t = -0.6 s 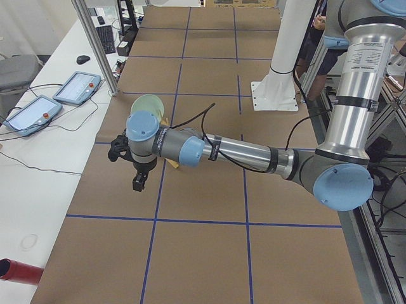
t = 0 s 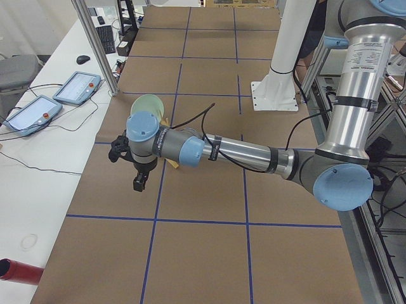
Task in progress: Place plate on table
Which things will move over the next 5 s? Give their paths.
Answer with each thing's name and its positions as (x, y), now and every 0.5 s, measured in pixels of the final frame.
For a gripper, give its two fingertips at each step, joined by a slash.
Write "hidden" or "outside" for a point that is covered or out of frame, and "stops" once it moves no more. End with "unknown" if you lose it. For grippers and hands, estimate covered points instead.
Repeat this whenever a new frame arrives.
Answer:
robot gripper: (136, 190)/(141, 191) (142, 160)/(146, 161) (148, 130)/(152, 131) (150, 112)/(154, 113) (149, 108)/(152, 109) (149, 107)/(153, 108) (149, 106)/(153, 107) (149, 105)/(153, 106) (150, 105)/(153, 105) (147, 106)/(151, 106) (143, 106)/(147, 106)

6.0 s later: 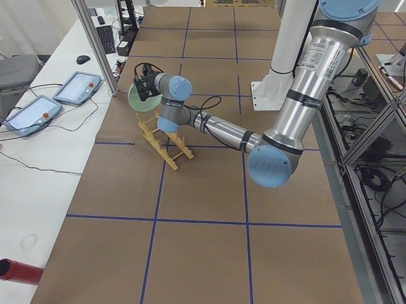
pale green plate: (145, 96) (159, 88) (172, 80) (188, 89) (204, 104) (206, 112) (206, 114) stops
robot gripper: (141, 98)/(145, 98) (156, 82)/(160, 83) (172, 67)/(175, 68) (189, 76)/(192, 77) (206, 91)/(208, 92) (208, 98)/(211, 99) (195, 98)/(197, 98) (175, 95)/(178, 96) (159, 101)/(163, 102) (158, 146)/(162, 147) (156, 191)/(160, 192)

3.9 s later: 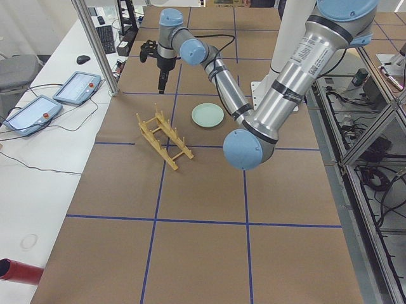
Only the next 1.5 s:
robot gripper: (160, 93)/(163, 94) (158, 138)/(162, 139) (156, 183)/(161, 184) (154, 227)/(159, 229)

